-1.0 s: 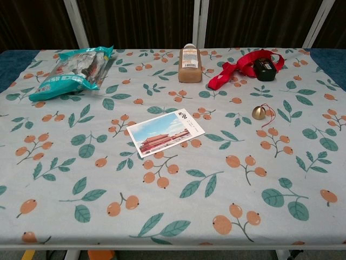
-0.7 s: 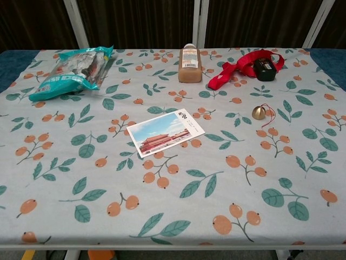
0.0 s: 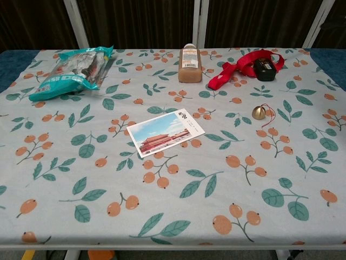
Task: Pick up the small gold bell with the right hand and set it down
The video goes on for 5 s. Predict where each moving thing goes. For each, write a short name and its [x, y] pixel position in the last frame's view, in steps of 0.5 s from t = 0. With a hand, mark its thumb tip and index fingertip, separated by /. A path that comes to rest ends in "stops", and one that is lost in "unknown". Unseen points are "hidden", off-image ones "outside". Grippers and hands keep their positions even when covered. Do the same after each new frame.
right robot hand: [345, 68]/[321, 27] [285, 101]/[259, 56] [276, 112]/[248, 68] [267, 112]/[246, 83] [263, 111]/[249, 93] [264, 111]/[255, 99] [263, 109]/[257, 100] [261, 107]/[257, 102] [262, 108]/[260, 104] [262, 108]/[261, 105] [261, 102]/[261, 101]

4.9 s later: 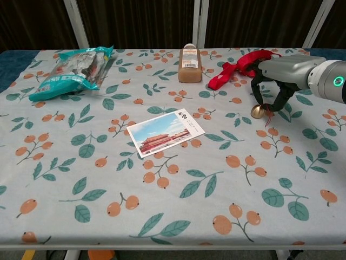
small gold bell with red string: [258, 111] [249, 83] [249, 36] [251, 25] [260, 11] [265, 13] [260, 61] [268, 31] [268, 34] [269, 75] [272, 105]
right robot hand: [262, 106]/[262, 105] [255, 77]/[255, 75] [257, 29]/[257, 26] [260, 19]/[260, 15] [269, 4]/[268, 1] [274, 6]/[273, 4] [267, 55]/[266, 52] [277, 26]/[277, 21] [277, 30]/[275, 25] [277, 69]/[276, 66] [278, 99]/[277, 97]

